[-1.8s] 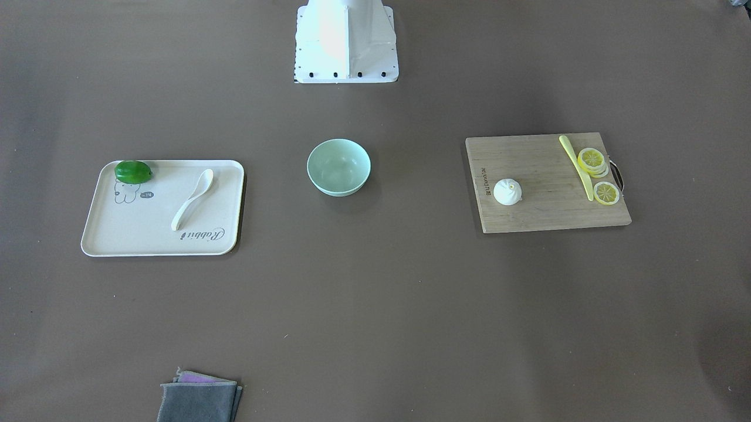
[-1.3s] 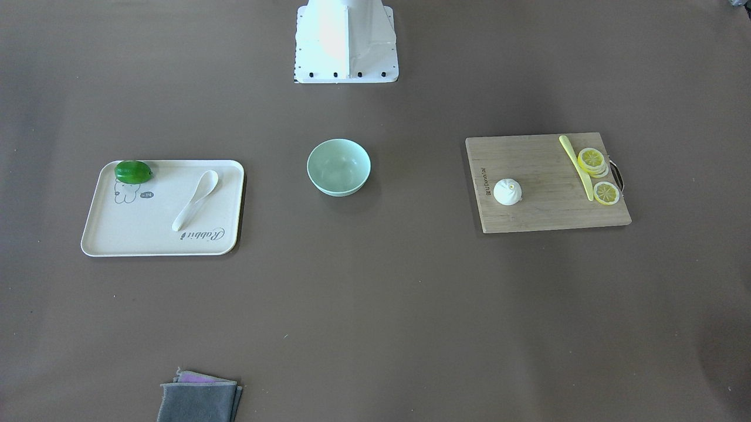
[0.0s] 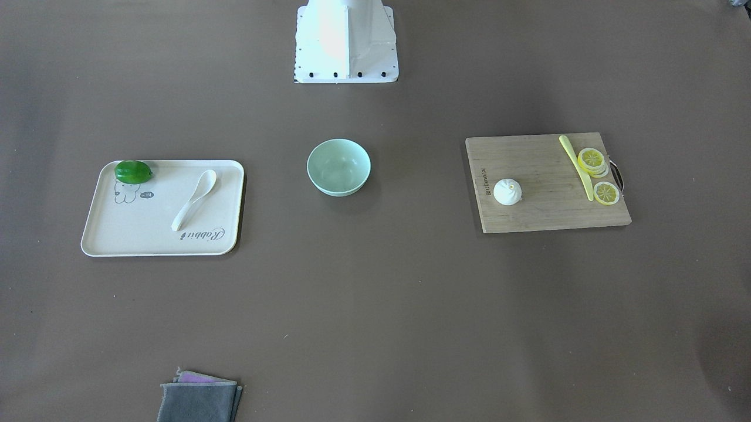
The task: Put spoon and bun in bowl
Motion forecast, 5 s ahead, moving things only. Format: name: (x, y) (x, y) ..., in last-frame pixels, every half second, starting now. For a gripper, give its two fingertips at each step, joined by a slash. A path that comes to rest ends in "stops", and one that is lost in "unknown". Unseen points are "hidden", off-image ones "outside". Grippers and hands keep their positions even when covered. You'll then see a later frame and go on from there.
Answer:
robot's left gripper: outside outside outside outside outside/(713, 198) (724, 222)/(676, 211) (697, 227)/(649, 215) (659, 227)/(614, 212) (652, 227)/(607, 211) stops
robot's right gripper: outside outside outside outside outside (109, 196)/(61, 198) (185, 197)/(143, 190) (201, 199)/(162, 190) (205, 202)/(167, 194) (207, 204)/(170, 196) (192, 207)/(183, 204)

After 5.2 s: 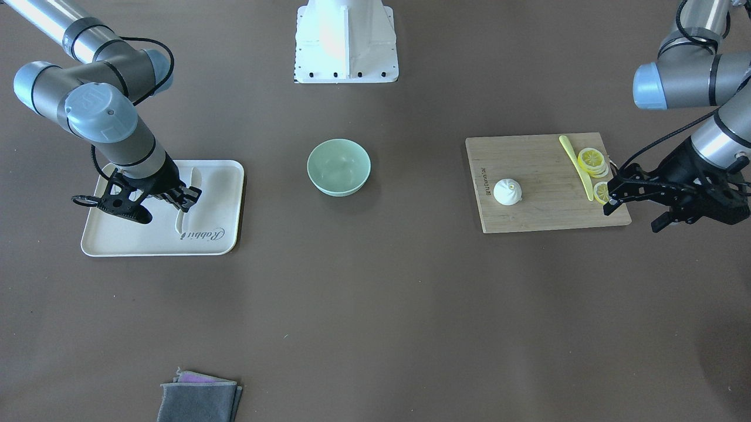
white spoon: (189, 198) (217, 188) (246, 178) (271, 169) (282, 162) (299, 163) (321, 171) (344, 179) stops
white bun: (507, 191) (507, 191) (507, 191) (505, 190) (493, 187) (478, 186) (460, 187) (441, 188) (410, 175) (378, 163) (359, 158)
robot's left gripper: (651, 228)/(606, 212) (618, 221)/(576, 206) (547, 207)/(510, 192) (532, 197)/(498, 183) (508, 187)/(497, 182) (472, 184)/(466, 182) (447, 184)/(443, 182) (449, 183)/(445, 182) (447, 183)/(443, 182) (403, 165)/(399, 164) (345, 148)/(341, 147)
robot's right gripper: (189, 208)/(186, 208) (200, 203)/(197, 202) (242, 193)/(239, 192) (275, 179)/(272, 179) (288, 172)/(285, 172) (298, 169)/(295, 169) (329, 163)/(326, 163) (347, 184)/(344, 185) (341, 180)/(320, 180) (272, 182)/(230, 185) (188, 194)/(141, 202)

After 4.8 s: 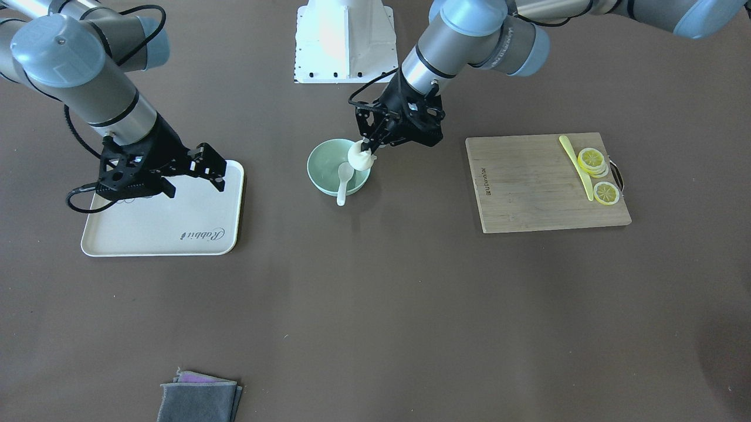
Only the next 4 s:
white bun: (361, 156) (356, 161) (351, 165) stops
robot's left gripper: (367, 152)/(363, 151) (343, 149)/(338, 148) (373, 156)/(334, 145) (526, 201)/(478, 187) (743, 201)/(686, 189) outside outside outside outside
robot's right gripper: (220, 188)/(175, 194) (173, 197)/(125, 206) (136, 210)/(84, 218) (71, 210)/(14, 210) outside outside outside outside outside

